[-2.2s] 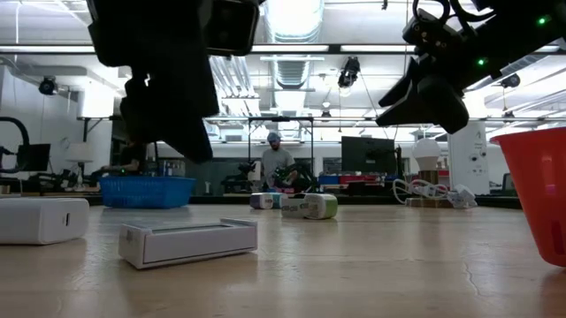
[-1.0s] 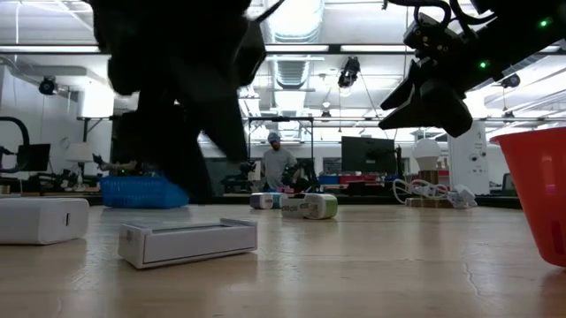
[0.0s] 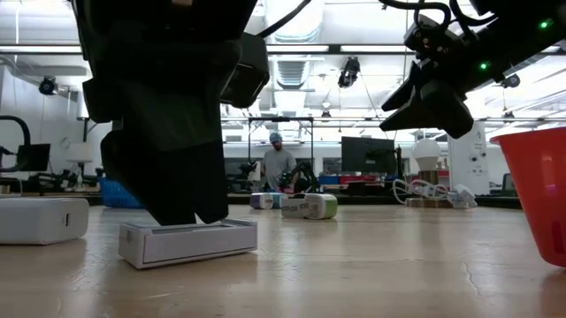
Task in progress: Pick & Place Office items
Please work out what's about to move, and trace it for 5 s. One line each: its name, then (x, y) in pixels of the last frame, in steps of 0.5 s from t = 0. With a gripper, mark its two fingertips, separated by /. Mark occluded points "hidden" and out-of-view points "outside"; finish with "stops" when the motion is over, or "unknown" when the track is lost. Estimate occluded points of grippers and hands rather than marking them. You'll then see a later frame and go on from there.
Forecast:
flat white box: (188, 243) (188, 243) (187, 243) (185, 241) (191, 240) (197, 240) (198, 229) (192, 185) (186, 138) (176, 125) (177, 134)
robot's left gripper: (185, 262)/(207, 247) (184, 276)/(200, 284) (181, 287)/(190, 301) (185, 288)/(186, 299) (188, 288)/(185, 300) (215, 267)/(211, 278) (228, 242)/(222, 254) (211, 173)/(209, 176) (189, 122)/(191, 122) (178, 116)/(181, 116) (181, 132)/(186, 132)
robot's right gripper: (380, 128)/(382, 110) (381, 128)/(383, 111) (383, 130)/(385, 112) (383, 129)/(385, 111) (383, 129)/(385, 111) (383, 129)/(385, 111) (382, 129)/(385, 111) (382, 129)/(384, 112) (378, 128)/(379, 113) (366, 69)/(352, 70) (371, 68)/(351, 68)

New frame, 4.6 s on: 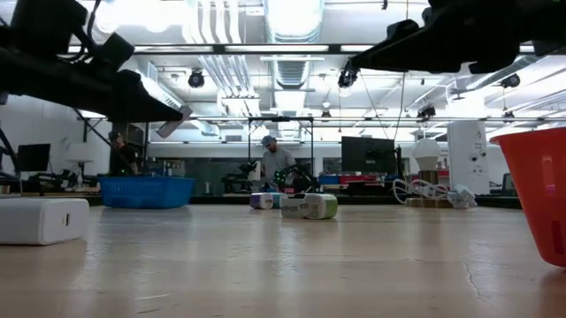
flat white box: (174, 122) (178, 137) (162, 155) hidden hidden hidden hidden hidden hidden hidden hidden
robot's left gripper: (178, 116)/(182, 116) (180, 136)/(185, 135) (167, 158)/(173, 159) (159, 184)/(166, 186) (167, 188)/(174, 190) (167, 183)/(180, 187) (176, 166)/(189, 170) (209, 156)/(213, 157) (224, 157)/(228, 157) (236, 146)/(241, 143) (236, 147)/(240, 144)
robot's right gripper: (368, 63)/(351, 65) (368, 73)/(350, 72) (364, 101)/(351, 96) (364, 100)/(351, 96) (364, 100)/(351, 96) (365, 101)/(351, 97) (365, 101)/(351, 97) (364, 99)/(350, 94) (351, 100)/(345, 100) (347, 103)/(344, 115) (312, 173)/(315, 178)

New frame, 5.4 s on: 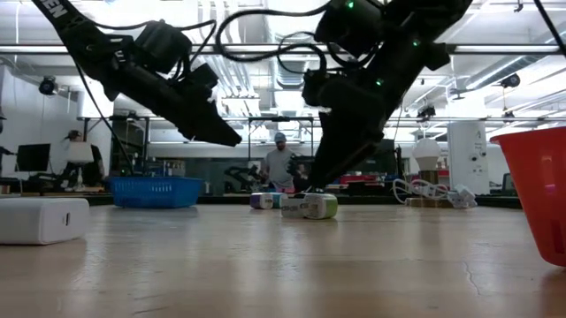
green and white charger: (320, 207) (320, 207) (320, 207) (320, 206) (320, 206) (319, 206) (308, 193) (281, 141) (328, 76) (454, 49) (562, 87)
robot's right gripper: (309, 181)/(318, 186) (316, 191)/(327, 192) (313, 190)/(323, 193) (313, 214)/(323, 214) (313, 211)/(320, 210) (315, 211)/(320, 210) (307, 205)/(310, 202) (257, 136)/(258, 134) (306, 78)/(295, 79) (463, 62)/(428, 75) outside

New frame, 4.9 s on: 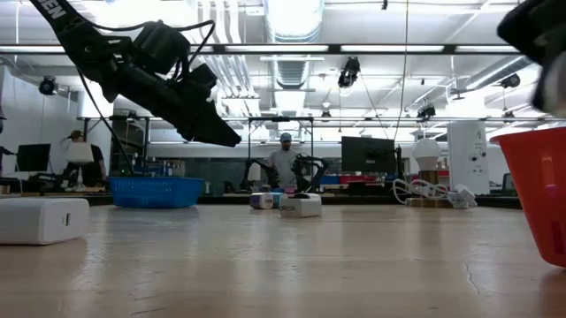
robot's right gripper: outside/(543, 105) outside outside outside outside (497, 65)/(436, 82) (351, 162)/(335, 148) (336, 192)/(320, 180) (319, 198)/(297, 186) (314, 224)/(288, 214) (306, 219)/(285, 210)

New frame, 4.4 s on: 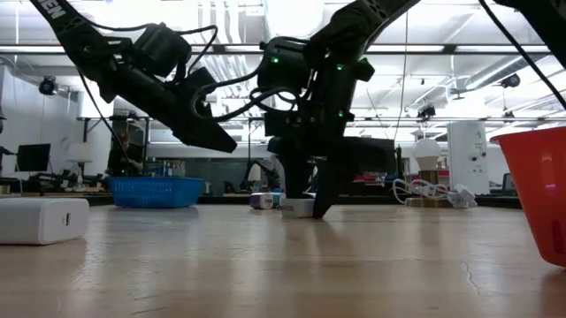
white cube charger: (299, 208) (297, 208) (295, 208) (294, 208) (281, 208) (258, 204) (267, 168) (330, 104) (434, 104) (539, 104) hidden
robot's right gripper: (317, 227)/(292, 217) (305, 219)/(282, 209) (302, 219)/(291, 214) (292, 220)/(280, 215) (282, 225)/(270, 218) (247, 213)/(241, 205) (236, 171)/(234, 167) (318, 83)/(308, 88) (442, 42)/(413, 61) outside/(539, 105) outside

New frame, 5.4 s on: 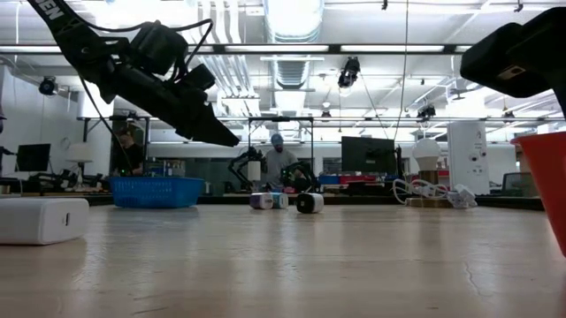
robot's right gripper: outside outside (564, 49)/(470, 83) (374, 94)/(353, 82) (357, 164)/(336, 153) (337, 175)/(317, 167) (328, 188)/(308, 182) (329, 210)/(307, 205) (315, 202)/(299, 197) (314, 201)/(302, 199) (315, 203)/(305, 201)

